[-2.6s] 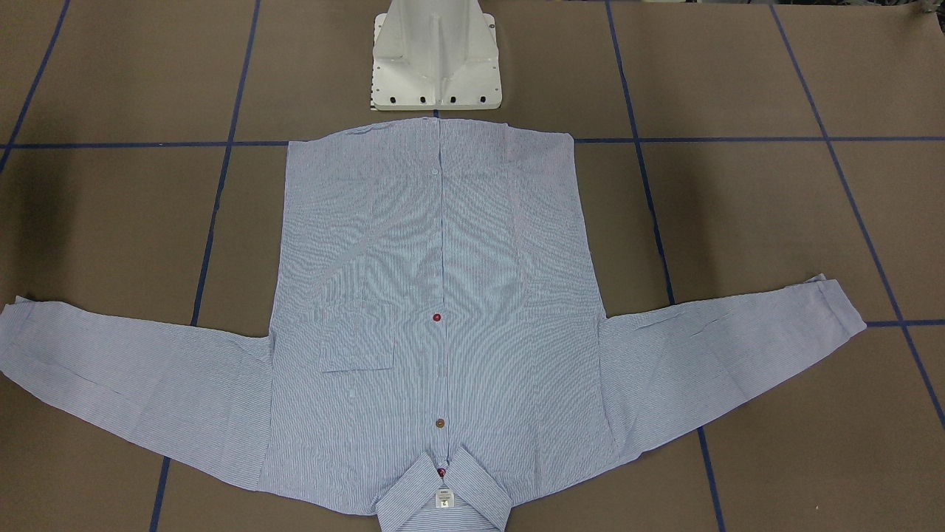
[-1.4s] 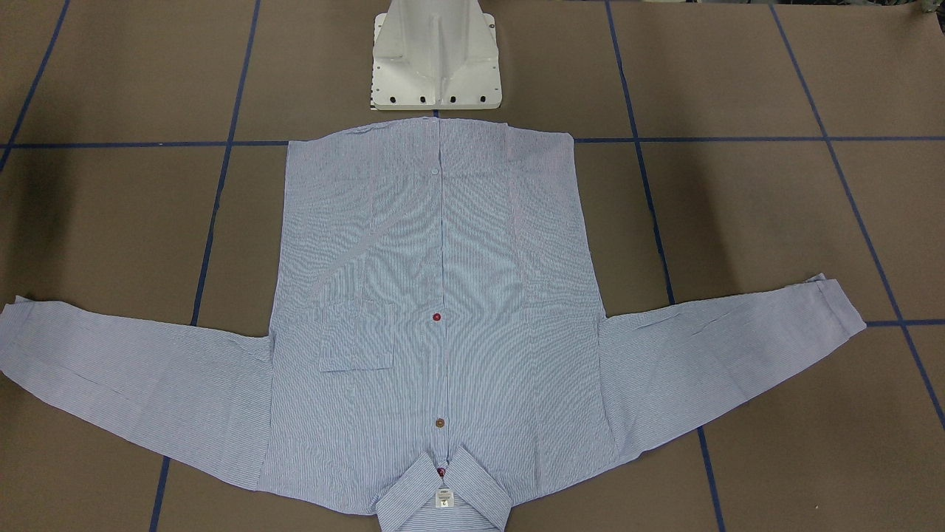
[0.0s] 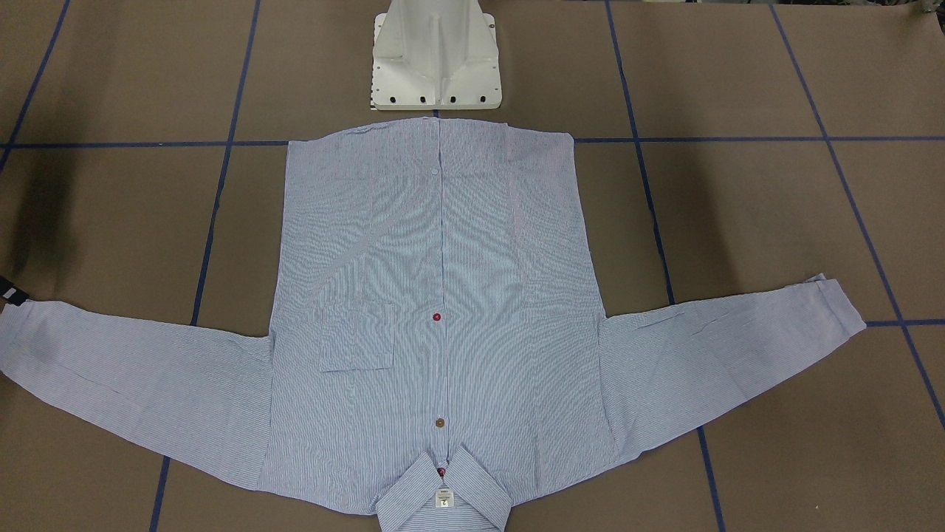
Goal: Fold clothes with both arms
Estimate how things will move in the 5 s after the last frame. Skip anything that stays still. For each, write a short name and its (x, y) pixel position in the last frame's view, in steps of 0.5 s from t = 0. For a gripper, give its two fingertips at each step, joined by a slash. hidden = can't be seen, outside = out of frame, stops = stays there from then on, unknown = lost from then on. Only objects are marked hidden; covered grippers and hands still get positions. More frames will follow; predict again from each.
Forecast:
light blue striped shirt: (433, 332) (433, 332) (433, 332) (438, 332) (445, 332) (454, 332) (465, 330) (476, 329) stops
robot's left gripper: outside outside outside outside outside outside outside outside outside outside (899, 312)/(847, 300)
robot's right gripper: (23, 301)/outside (30, 315)/(5, 297) (41, 318)/(18, 302) (40, 313)/(30, 307) (69, 309)/(67, 308) (245, 326)/(243, 325) (400, 338)/(397, 338) (466, 344)/(463, 343) (509, 343)/(475, 336) (511, 342)/(457, 330) (397, 336)/(348, 318)

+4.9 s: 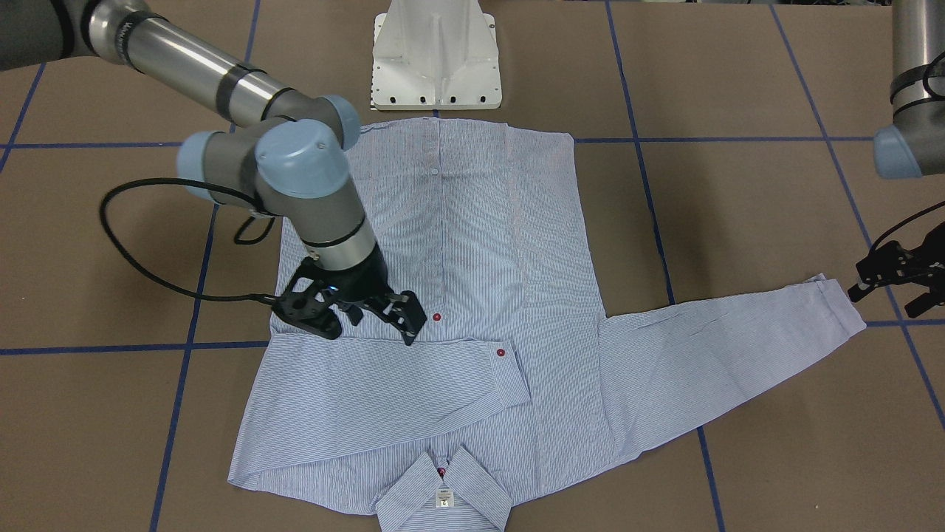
light blue striped shirt: (480, 328) (480, 328) (480, 328) (480, 328) (480, 328) (467, 328) (453, 328) (442, 327) (437, 326) stops
robot's left gripper: (907, 313)/(854, 298) (882, 300)/(841, 302) (868, 293)/(838, 297) (846, 290)/(824, 294) (831, 291)/(823, 293) (805, 284)/(805, 284) (715, 312)/(715, 313) (511, 304)/(510, 304) (391, 297)/(390, 297) (352, 296)/(350, 297) (358, 287)/(316, 287)
robot's right gripper: (413, 341)/(364, 323) (328, 308)/(282, 291) (312, 303)/(266, 287) (313, 302)/(268, 286) (320, 301)/(274, 286) (315, 302)/(268, 288) (291, 299)/(242, 286) (272, 301)/(223, 288) (251, 304)/(202, 291) (240, 304)/(190, 292) (244, 298)/(194, 286)

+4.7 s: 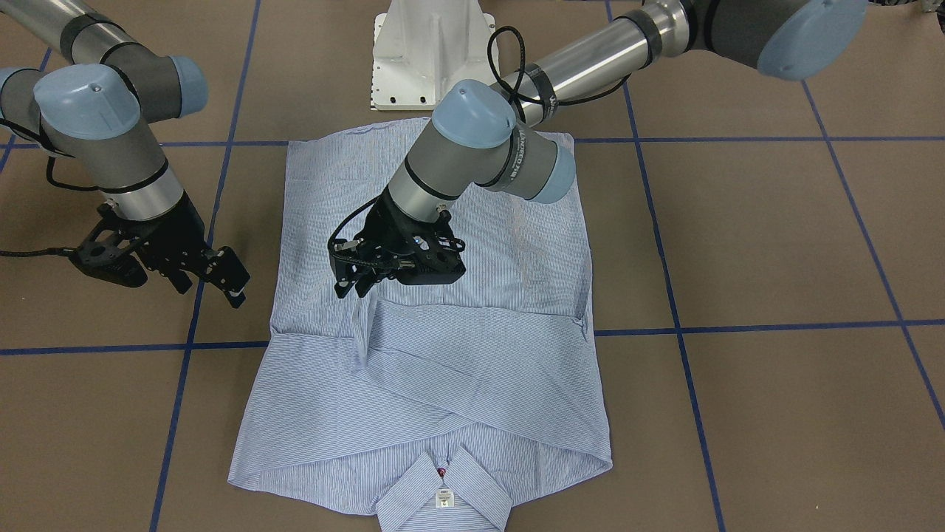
robot's left gripper: (355, 295)/(340, 295) (360, 277)/(308, 275) (425, 228)/(375, 217) (450, 213)/(403, 199) (460, 209)/(413, 195) (472, 208)/(427, 194) (480, 208)/(437, 195) (486, 210)/(442, 198) (501, 210)/(460, 200) (572, 174)/(538, 167) (591, 138)/(563, 139)
robot's right gripper: (239, 304)/(190, 291) (252, 285)/(204, 273) (281, 211)/(245, 196) (289, 162)/(262, 143) (298, 155)/(273, 137) (307, 150)/(284, 134) (306, 150)/(285, 136) (302, 150)/(287, 140) (297, 146)/(296, 145) stops

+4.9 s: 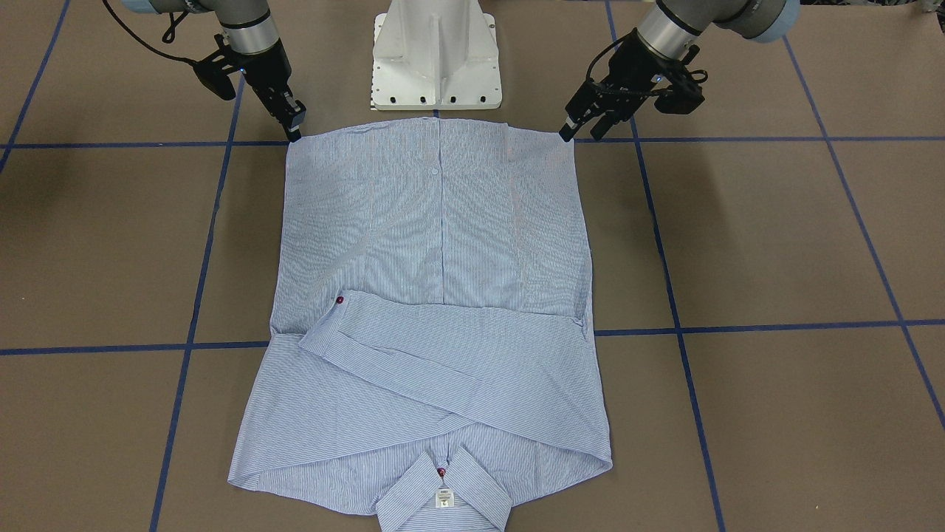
light blue striped shirt: (430, 324) (430, 323) (430, 322) (430, 321) (430, 321) (430, 314) (431, 306) (429, 320) (429, 344) (430, 380) (431, 387)
robot's left gripper: (591, 140)/(562, 140) (584, 131)/(560, 136) (573, 139)/(551, 145) (565, 136)/(547, 142) (559, 139)/(555, 140) (557, 130)/(557, 131) (553, 93)/(552, 93) (552, 129)/(552, 129) (585, 242)/(585, 242) (604, 328)/(603, 328) (599, 384)/(598, 384)
robot's right gripper: (296, 141)/(296, 141) (291, 142)/(291, 142) (288, 143)/(288, 143) (287, 144)/(287, 144) (287, 144)/(287, 144) (286, 144)/(286, 144) (280, 128)/(280, 128) (258, 143)/(258, 143) (234, 231)/(233, 231) (226, 346)/(226, 346) (229, 422)/(229, 421)

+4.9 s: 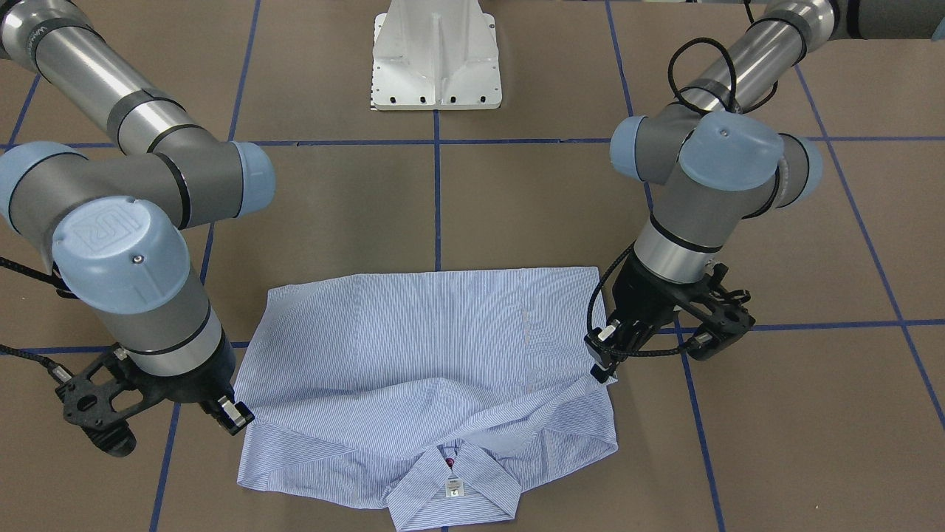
light blue striped shirt: (431, 387) (431, 388) (431, 388) (431, 389) (431, 389) (431, 389) (431, 389) (430, 387) (420, 373) (404, 325) (386, 268)
robot's left gripper: (600, 377)/(600, 378) (605, 424)/(605, 424) (621, 428)/(604, 437) (630, 418)/(605, 429) (634, 408)/(610, 418) (633, 407)/(609, 417) (633, 407)/(609, 416) (634, 406)/(610, 416) (634, 404)/(610, 414) (628, 384)/(604, 391) (609, 341)/(585, 345)
robot's right gripper: (229, 417)/(229, 417) (239, 432)/(239, 431) (247, 439)/(243, 436) (255, 430)/(222, 403) (280, 338)/(250, 313) (284, 318)/(258, 296) (283, 311)/(264, 293) (270, 290)/(270, 290) (269, 264)/(269, 264) (297, 158)/(297, 158) (321, 67)/(317, 66)

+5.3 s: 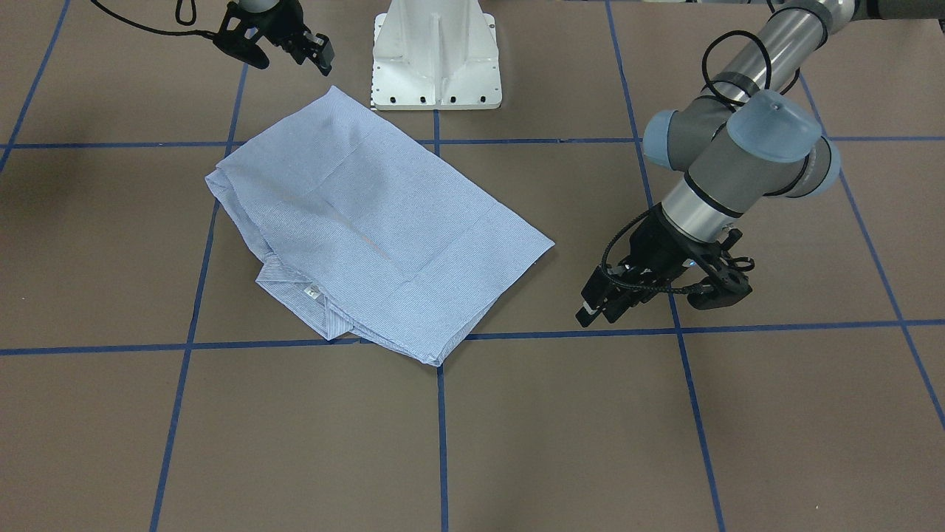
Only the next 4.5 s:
light blue striped shirt: (374, 229) (374, 229) (374, 229) (374, 229) (374, 229) (379, 232) (387, 238) (396, 243) (419, 274) (444, 310)
robot's left gripper: (606, 319)/(581, 322) (579, 269)/(553, 274) (552, 244)/(527, 250) (558, 233)/(537, 238) (550, 232)/(532, 236) (544, 236)/(526, 240) (544, 243)/(531, 246) (559, 277)/(558, 277) (575, 379)/(574, 379) (574, 452)/(572, 453)
robot's right gripper: (327, 74)/(304, 64) (322, 145)/(287, 126) (307, 204)/(273, 181) (304, 212)/(271, 189) (304, 212)/(271, 189) (305, 211)/(271, 189) (307, 210)/(273, 188) (313, 209)/(279, 187) (314, 210)/(280, 189) (333, 203)/(297, 184)

